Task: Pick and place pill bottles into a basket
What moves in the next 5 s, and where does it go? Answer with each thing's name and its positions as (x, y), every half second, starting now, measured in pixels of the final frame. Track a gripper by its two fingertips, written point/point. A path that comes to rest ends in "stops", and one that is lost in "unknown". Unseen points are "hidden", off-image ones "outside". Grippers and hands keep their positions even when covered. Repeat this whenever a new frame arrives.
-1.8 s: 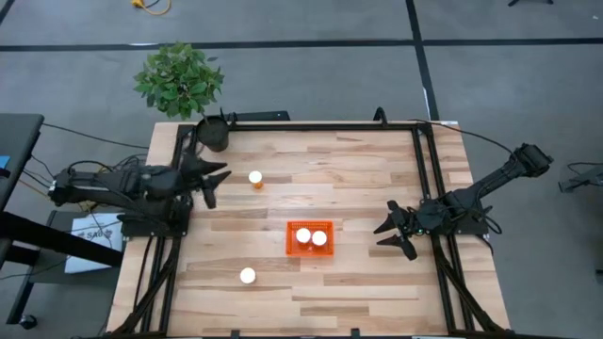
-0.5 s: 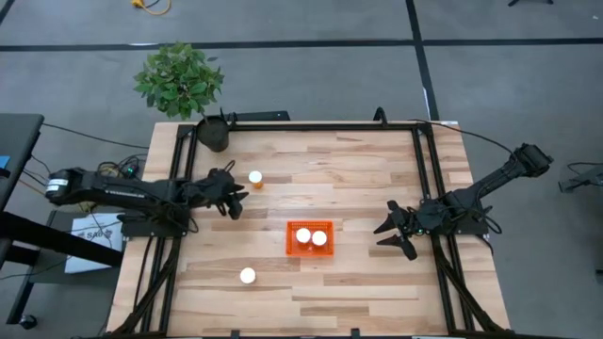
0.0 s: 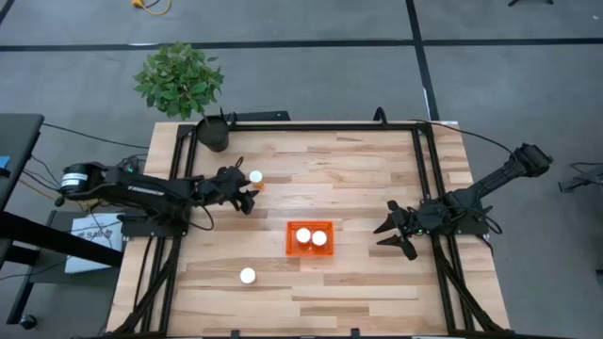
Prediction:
slim amber pill bottle with white cap: (257, 180) (262, 177) (262, 177) (264, 177) (270, 177) (279, 178) (288, 179) (289, 198) (287, 221) (291, 239) (301, 248)
robot's left gripper: (253, 182)/(261, 190) (260, 182)/(268, 189) (256, 174)/(265, 182) (264, 172)/(273, 180) (271, 171)/(278, 177) (275, 172)/(281, 178) (290, 169)/(296, 176) (294, 187)/(298, 195) (293, 218)/(294, 227) (291, 229)/(292, 239) (307, 241)/(308, 251)

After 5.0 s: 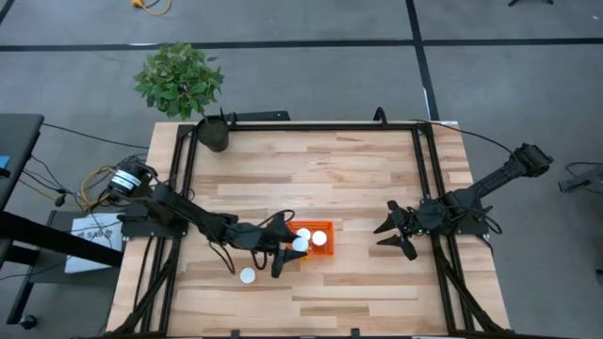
robot's left gripper: (307, 241)/(308, 251) (306, 240)/(307, 250) (304, 235)/(306, 245) (303, 233)/(305, 246) (302, 234)/(304, 250) (296, 224)/(298, 240) (271, 223)/(273, 240) (239, 228)/(240, 246) (222, 242)/(220, 260) (218, 258)/(214, 275) (222, 261)/(217, 277)

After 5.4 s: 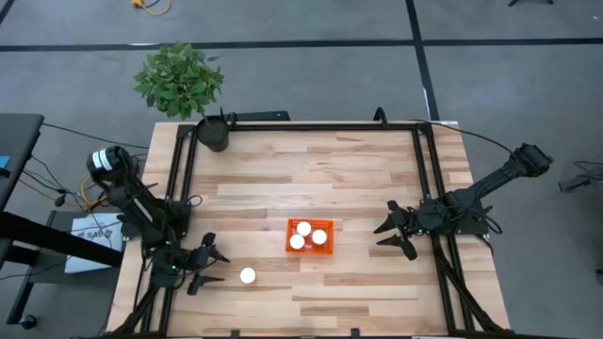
white-capped pill bottle: (248, 276) (248, 276) (252, 276) (256, 272) (260, 268) (268, 263) (291, 251) (310, 234) (321, 239) (318, 238) (314, 240)
robot's left gripper: (230, 265)/(226, 282) (243, 268)/(239, 285) (255, 268)/(252, 285) (264, 266)/(261, 282) (268, 267)/(266, 277) (278, 262)/(276, 272) (304, 249)/(302, 261) (319, 229)/(319, 239) (332, 234)/(332, 244) (328, 235)/(329, 245) (323, 238)/(325, 247)

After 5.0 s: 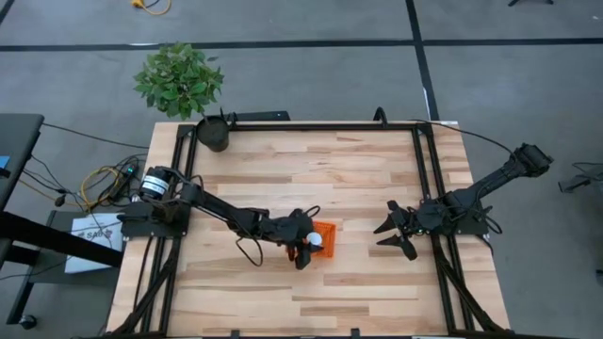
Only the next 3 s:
robot's left gripper: (323, 238)/(325, 247) (323, 230)/(325, 240) (323, 227)/(325, 241) (325, 218)/(329, 234) (319, 207)/(322, 225) (308, 199)/(312, 217) (288, 189)/(292, 206)

